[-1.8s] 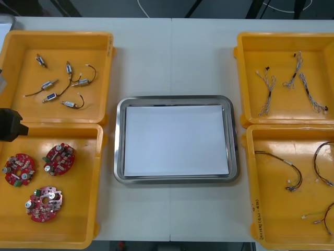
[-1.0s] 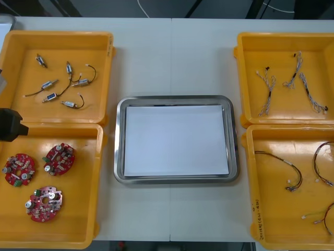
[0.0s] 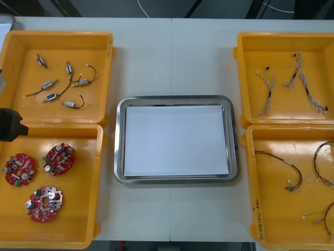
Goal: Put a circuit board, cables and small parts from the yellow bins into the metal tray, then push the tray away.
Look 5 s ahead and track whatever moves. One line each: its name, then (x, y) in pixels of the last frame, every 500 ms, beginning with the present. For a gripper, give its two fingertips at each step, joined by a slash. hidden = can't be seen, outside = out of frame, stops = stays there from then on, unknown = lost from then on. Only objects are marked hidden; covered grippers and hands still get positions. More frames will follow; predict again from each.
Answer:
robot's left gripper: (25, 132)/(5, 132) (25, 132)/(5, 132) (25, 132)/(5, 132) (25, 132)/(5, 132) (25, 132)/(5, 132) (23, 135)/(3, 135) (25, 135)/(6, 135) (23, 150)/(4, 148) (23, 161)/(6, 156) (28, 169)/(12, 164) (31, 175)/(15, 171)

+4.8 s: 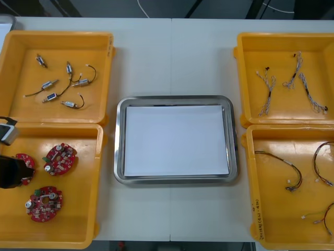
red round circuit board: (19, 169) (19, 169) (19, 169) (20, 170) (20, 171) (20, 172) (10, 168) (23, 150) (40, 130) (78, 125) (118, 140)
multicolored wire harness: (328, 212) (328, 212) (328, 212) (328, 212) (328, 212) (328, 212) (328, 212) (329, 215) (331, 219) hidden hidden
robot's left gripper: (31, 173)/(15, 169) (34, 177)/(18, 173) (35, 176)/(20, 173) (37, 175)/(22, 172) (33, 175)/(28, 174) (32, 176)/(28, 175) (20, 175)/(15, 174) (20, 155)/(15, 153) (48, 133)/(43, 131) (93, 130)/(88, 128) (134, 145)/(128, 144)
robot's right gripper: outside outside (328, 190)/outside (327, 194)/outside (320, 194)/outside (320, 197)/outside (322, 198)/outside (329, 203)/(330, 204) outside outside outside

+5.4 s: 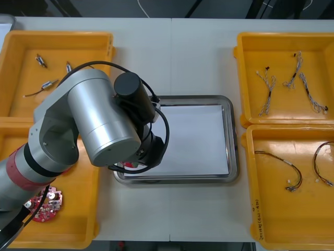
red round circuit board: (135, 152) (140, 153) (144, 155) stops
multicolored wire harness: hidden hidden hidden (327, 141) (322, 144) (314, 143) (294, 138) (264, 131) (235, 129) hidden hidden
robot's left gripper: (149, 156)/(144, 154) (156, 160)/(151, 159) (158, 158)/(153, 156) (161, 161)/(152, 158) (165, 160)/(149, 155) (147, 135)/(128, 133) (117, 113)/(98, 114) (85, 92)/(66, 95) (59, 80)/(41, 86) (50, 70)/(33, 78) (49, 66)/(34, 74)
robot's right gripper: outside outside outside (330, 151)/(330, 150) (327, 152)/(327, 152) (321, 151)/(322, 151) (295, 142)/(295, 142) (265, 132)/(265, 132) (231, 131)/(231, 130) (214, 132)/(214, 131) (216, 138)/(216, 137)

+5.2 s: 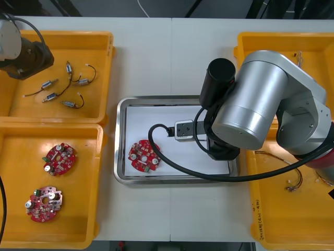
robot's left gripper: (50, 64)/(36, 72) (53, 59)/(39, 66) (51, 61)/(36, 66) (47, 58)/(33, 63) (48, 60)/(34, 65) (47, 62)/(39, 65) (47, 66)/(43, 67) (45, 63)/(40, 65) (55, 58)/(49, 59) (88, 73)/(82, 72) (124, 104)/(118, 102)
robot's right gripper: (215, 141)/(215, 141) (214, 146)/(214, 146) (204, 151)/(204, 150) (202, 159)/(202, 159) (200, 170)/(200, 152) (202, 170)/(202, 153) (202, 157)/(203, 138) (212, 128)/(217, 109) (258, 95)/(268, 76) (292, 81)/(306, 65) (319, 74)/outside

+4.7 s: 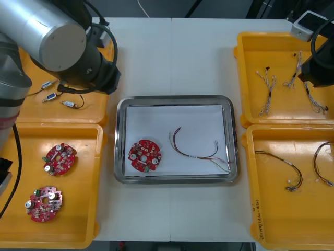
robot's left gripper: (106, 87)/(100, 86) (131, 114)/(126, 112) (136, 123)/(131, 122) (140, 127)/(135, 126) (146, 130)/(131, 125) (147, 123)/(131, 120) (121, 105)/(102, 103) (90, 104)/(75, 96) (75, 100)/(63, 92) (66, 91)/(54, 82) (58, 86)/(49, 75)
robot's right gripper: (301, 78)/(317, 63) (331, 73)/outside outside (332, 83)/outside (324, 84)/outside (323, 76)/outside (316, 73)/(332, 71) (311, 82)/(326, 80) (306, 89)/(321, 87) (305, 89)/(320, 88) (299, 99)/(313, 97)

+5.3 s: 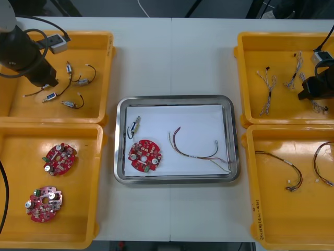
small silver solenoid: (45, 87) (45, 87) (45, 87) (45, 87) (44, 86) (40, 83) (36, 73) (46, 70) (66, 73) (77, 78) (81, 85)
white twisted cable bundle: (311, 96) (310, 96) (318, 81) (327, 67) (331, 54) (311, 61) (278, 80) (250, 91) (224, 100) (207, 106) (196, 111)
robot's left gripper: (57, 85)/(47, 74) (55, 86)/(45, 76) (54, 89)/(43, 79) (53, 91)/(42, 81) (49, 87)/(45, 84) (47, 86)/(43, 83) (43, 74)/(39, 70) (43, 68)/(38, 65) (65, 69)/(60, 66) (86, 80)/(80, 78) (88, 82)/(82, 80)
robot's right gripper: (299, 99)/(312, 98) (305, 98)/(305, 98) (315, 87)/(315, 87) (325, 77)/(326, 77) outside (318, 70)/(319, 70) (277, 85)/(277, 85) (253, 97)/(253, 96) (230, 101)/(230, 100) (203, 108)/(203, 107) (199, 111)/(199, 111)

